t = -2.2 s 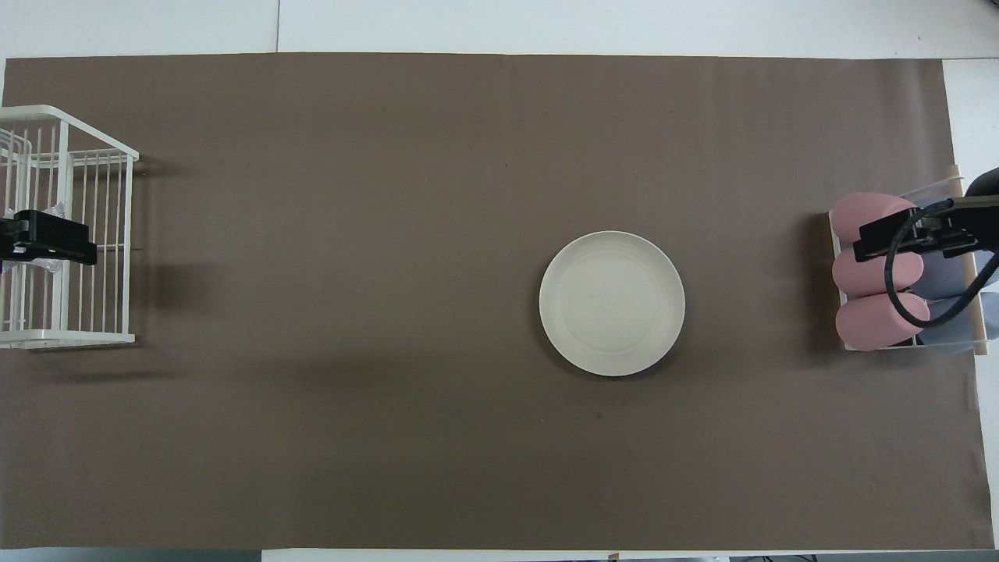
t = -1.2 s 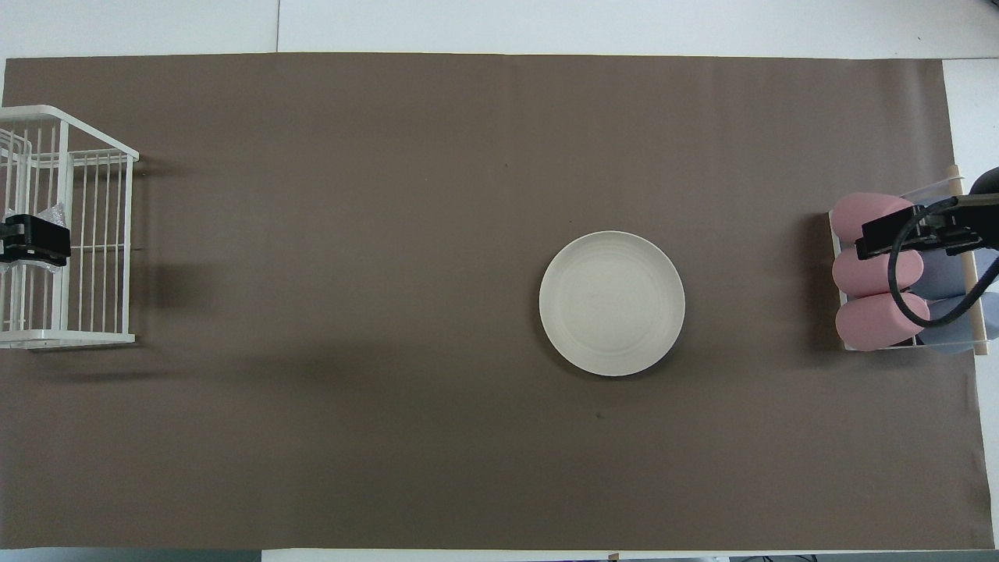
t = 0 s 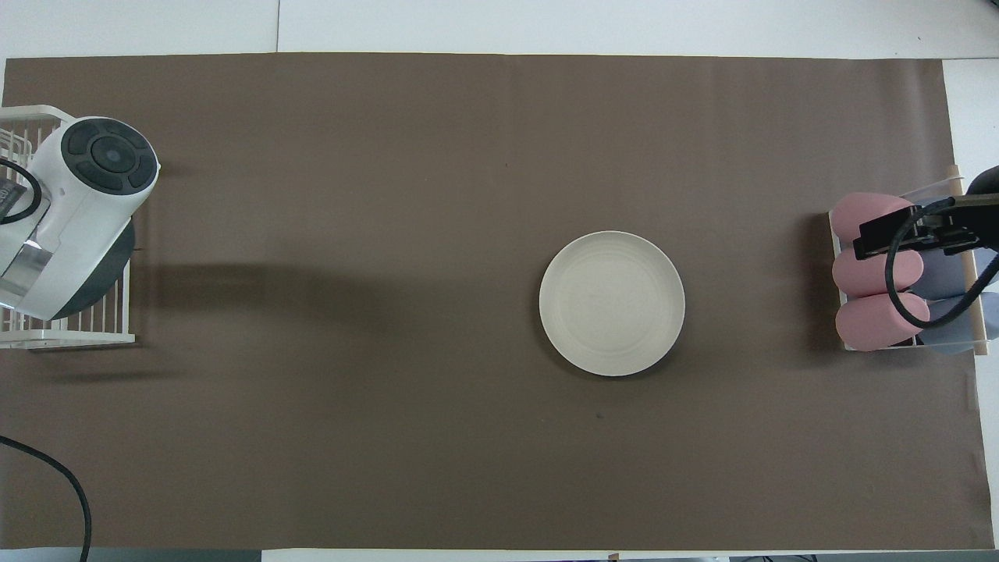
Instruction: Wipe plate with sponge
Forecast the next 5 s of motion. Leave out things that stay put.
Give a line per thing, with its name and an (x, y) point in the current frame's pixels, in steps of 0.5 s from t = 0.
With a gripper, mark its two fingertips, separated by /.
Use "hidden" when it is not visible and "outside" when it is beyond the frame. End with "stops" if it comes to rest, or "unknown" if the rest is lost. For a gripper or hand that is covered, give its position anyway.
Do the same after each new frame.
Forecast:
silver mesh sponge: hidden hidden hidden hidden (71, 252) (151, 262) (252, 296) (358, 337) (424, 361) (436, 362) (435, 362)
robot's left gripper: (84, 228)/outside (58, 231)/(18, 231) (36, 227)/(31, 227) (11, 212)/(6, 212) (68, 228)/(64, 231) (128, 234)/(126, 237) (236, 278)/(236, 281) (340, 318)/(340, 320) (408, 341)/(408, 343) (422, 342)/(422, 344) (420, 340)/(420, 342)
robot's right gripper: (945, 243)/(861, 248) (945, 243)/(861, 248) (945, 243)/(861, 248) (945, 242)/(861, 247) (945, 244)/(859, 242) (899, 277)/(815, 248) (753, 330)/(694, 261) (661, 364)/(626, 279) (557, 379)/(547, 287) (487, 392)/(488, 303) (453, 402)/(451, 318)

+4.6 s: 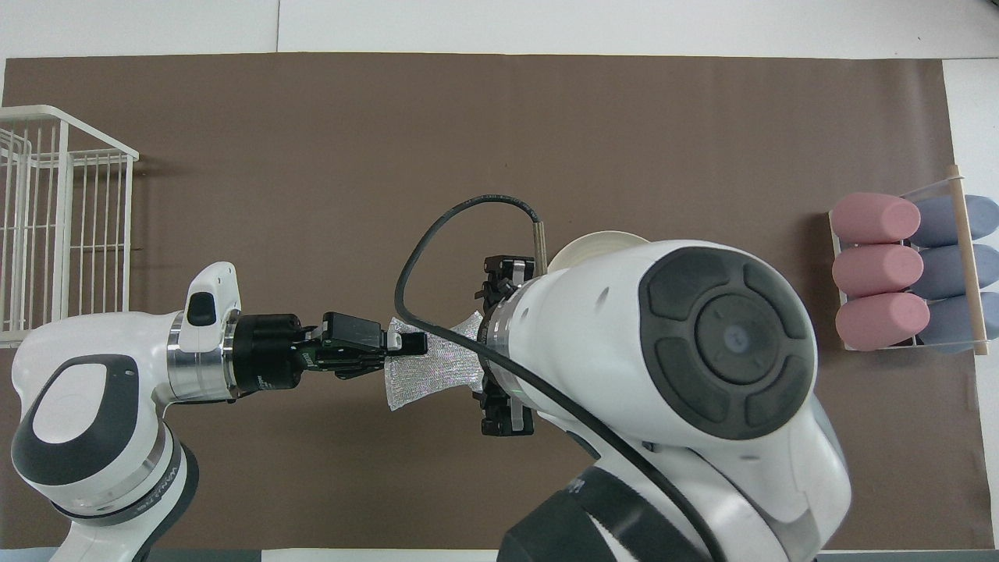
silver mesh sponge: (437, 362) (434, 362) (432, 361) (430, 361) (426, 365) (424, 369) (425, 373) (503, 324) (555, 315) (580, 315) (588, 319)
robot's left gripper: (421, 341)/(421, 343) (419, 340)/(420, 342) (418, 339)/(418, 341) (416, 338)/(416, 340) (415, 340)/(415, 342) (416, 348)/(416, 349) (406, 336)/(408, 357) (377, 328)/(371, 357) (299, 322)/(278, 345) (269, 337)/(230, 351) (258, 324)/(218, 337)
robot's right gripper: (485, 389)/(486, 300) (456, 406)/(452, 322) (463, 415)/(455, 334) (455, 415)/(446, 334) (448, 392)/(438, 342) (443, 366)/(441, 357) (442, 372)/(440, 363) (531, 314)/(528, 307) (565, 314)/(562, 308) (601, 310)/(598, 304) (600, 311)/(597, 306)

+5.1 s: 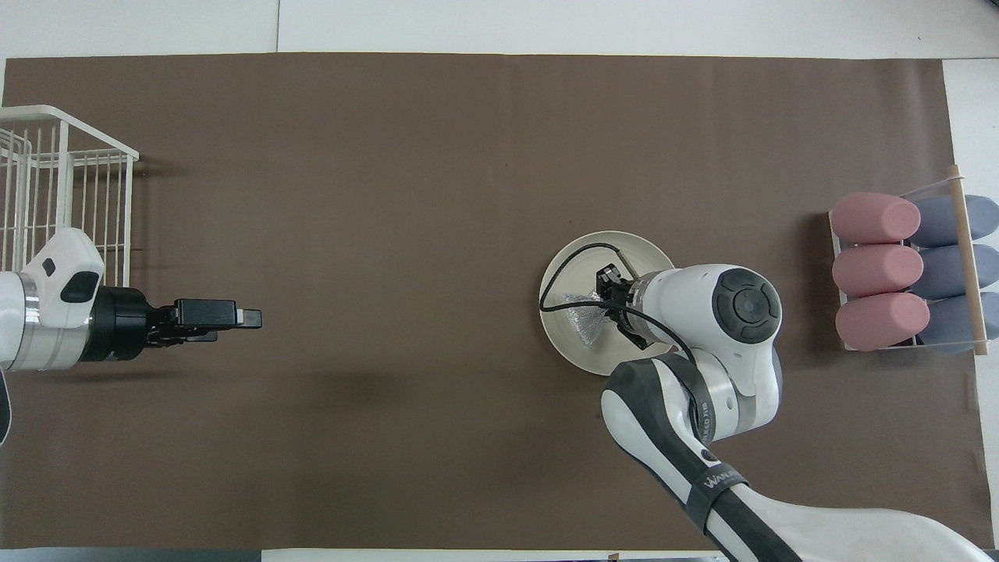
silver mesh sponge: (592, 318) (625, 308) (584, 322) (596, 315) (585, 319) (565, 326) (539, 323) (499, 321) (485, 337) (483, 348) (482, 350)
robot's left gripper: (256, 320)/(215, 333) (245, 314)/(205, 329) (244, 316)/(203, 334) (247, 314)/(205, 336) (244, 305)/(203, 331) (244, 304)/(203, 331) (244, 304)/(204, 331) (263, 293)/(232, 325) (309, 274)/(299, 314) (379, 303)/(369, 337) (454, 349)/(433, 373)
robot's right gripper: (604, 309)/(601, 304) (642, 294)/(639, 289) (585, 320)/(583, 315) (610, 307)/(607, 302) (610, 307)/(607, 302) (581, 323)/(579, 318) (546, 321)/(544, 316) (526, 307)/(524, 300) (518, 334)/(516, 326) (509, 351)/(507, 342) (508, 351)/(507, 342)

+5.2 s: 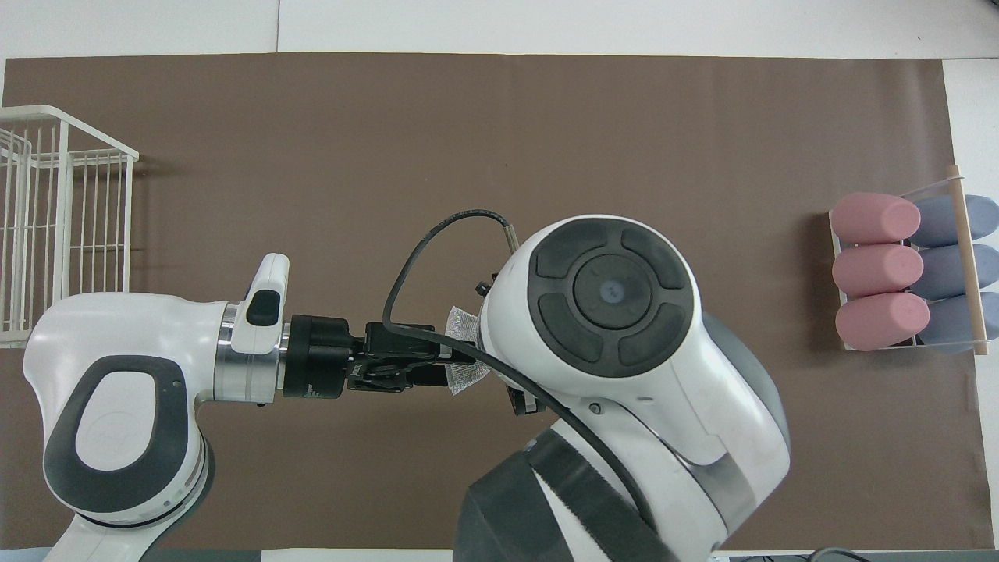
silver mesh sponge: (482, 350) (482, 350) (482, 350) (482, 348) (486, 348) (425, 328) (281, 315) hidden hidden hidden hidden
robot's left gripper: (470, 351)/(446, 373) (480, 360)/(472, 368) (478, 362)/(476, 364) (476, 361)/(475, 363) (474, 362)/(473, 364) (414, 340)/(413, 342) (268, 328)/(266, 329) (109, 318)/(104, 319) outside outside outside
robot's right gripper: (508, 351)/(507, 342) (509, 351)/(507, 342) (508, 351)/(507, 342) (510, 355)/(506, 336) (555, 369)/(520, 294) (680, 322)/(611, 271) (820, 258)/(742, 243) (866, 243)/(785, 247) (891, 246)/(814, 248) (927, 236)/(846, 242) (937, 231)/(854, 237)

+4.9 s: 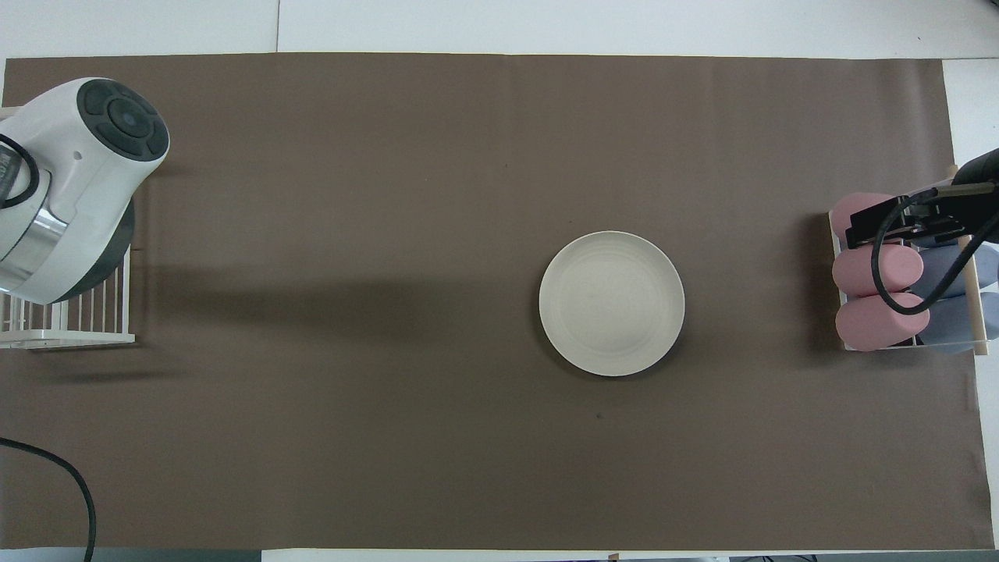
robot's left gripper: outside (14, 218)/(8, 217) (43, 224)/(38, 223) (41, 223)/(36, 222) (60, 224)/(19, 217) (85, 226)/(6, 215) (81, 217)/outside (48, 250)/outside (114, 276)/(33, 300) (119, 262)/(41, 281) (86, 252)/outside

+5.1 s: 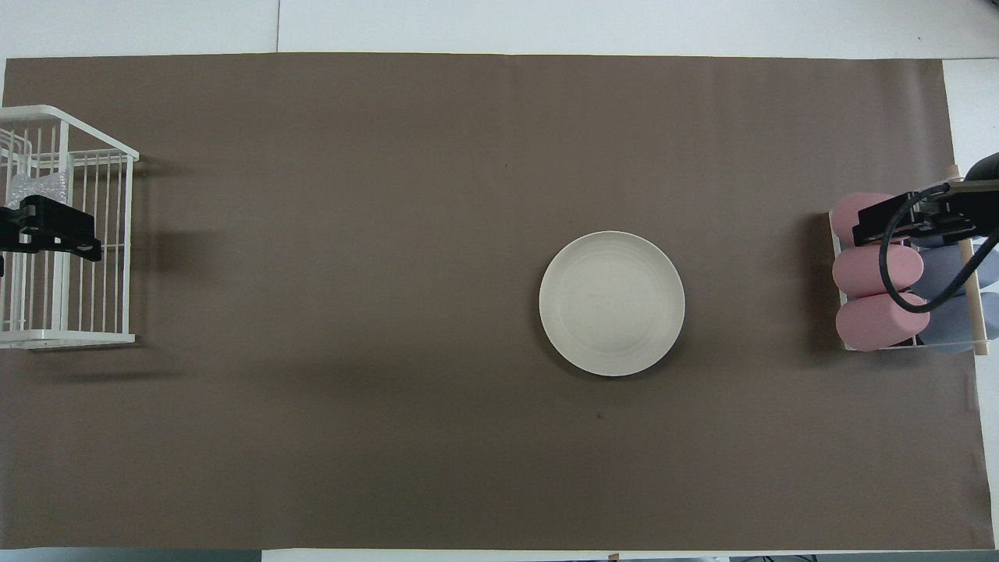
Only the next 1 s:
robot's left gripper: (89, 253)/outside (106, 253)/(18, 268) (97, 247)/(12, 266)

